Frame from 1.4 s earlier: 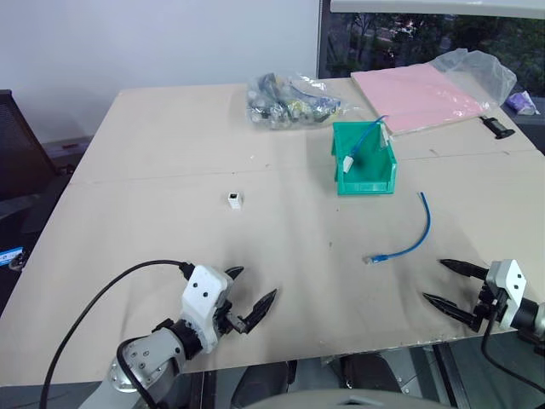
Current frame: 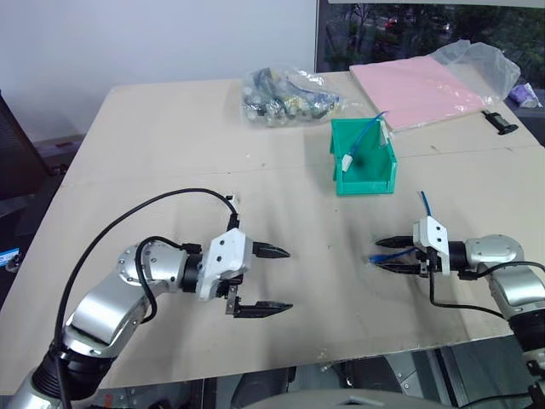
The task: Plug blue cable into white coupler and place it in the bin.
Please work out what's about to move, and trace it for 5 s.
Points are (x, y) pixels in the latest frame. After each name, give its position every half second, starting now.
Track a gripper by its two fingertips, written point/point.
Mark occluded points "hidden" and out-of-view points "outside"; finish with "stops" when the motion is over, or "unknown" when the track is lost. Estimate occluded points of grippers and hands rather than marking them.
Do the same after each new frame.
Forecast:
blue network cable: (411, 237) (387, 224) (373, 218) (372, 217) (373, 218) (386, 210) (399, 203) (406, 198) (431, 178) (427, 175) (414, 178)
left gripper: (290, 255)/(293, 305) (292, 244)/(295, 291) (307, 229)/(311, 269) (320, 222)/(321, 252) (324, 226)/(325, 242) (348, 225)/(350, 228) (353, 221)/(353, 225) (353, 222)/(355, 232) (289, 192)/(313, 208) (253, 187)/(283, 198) (228, 190)/(260, 194)
right gripper: (375, 243)/(375, 265) (348, 234)/(347, 244) (358, 220)/(350, 244) (380, 224)/(365, 258) (384, 233)/(365, 264) (369, 234)/(354, 253) (363, 217)/(358, 224) (362, 211)/(359, 215) (378, 193)/(375, 197) (372, 192)/(369, 197) (360, 197)/(356, 202)

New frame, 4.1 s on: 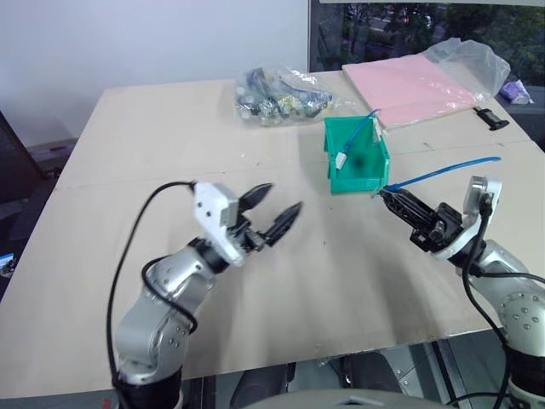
blue network cable: (437, 173) (424, 176) (411, 178) (404, 180) (397, 183) (377, 200) (373, 195) (371, 199) (367, 186) (361, 165) (359, 156)
white coupler: hidden hidden (234, 200) (266, 216) (329, 246) (335, 247) (335, 247) (334, 248) (329, 237) (323, 219) (330, 202)
left gripper: (273, 184)/(302, 202) (248, 188)/(279, 197) (223, 191)/(255, 193) (265, 211)/(280, 215) (338, 244)/(339, 256) (345, 244)/(346, 256) (344, 244)/(346, 257) (343, 244)/(345, 257) (341, 237)/(343, 260) (334, 223)/(339, 257) (308, 206)/(323, 234)
right gripper: (382, 188)/(379, 193) (370, 193)/(366, 198) (358, 198)/(353, 203) (351, 206)/(347, 213) (344, 218)/(341, 227) (337, 238)/(338, 247) (335, 238)/(337, 247) (334, 240)/(335, 249) (331, 226)/(330, 235) (333, 201)/(327, 211) (363, 178)/(350, 192)

